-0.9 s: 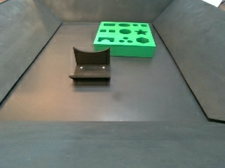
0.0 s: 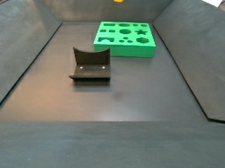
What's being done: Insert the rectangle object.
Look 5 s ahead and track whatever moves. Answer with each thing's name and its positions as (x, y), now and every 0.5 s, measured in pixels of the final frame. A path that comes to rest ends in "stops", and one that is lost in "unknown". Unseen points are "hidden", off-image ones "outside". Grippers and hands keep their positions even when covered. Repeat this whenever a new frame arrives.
yellow rectangular block: (118, 1) (120, 2) (120, 3) (117, 4) (114, 5) (111, 8) (111, 11) (110, 12) (111, 13) (110, 12) (107, 12)

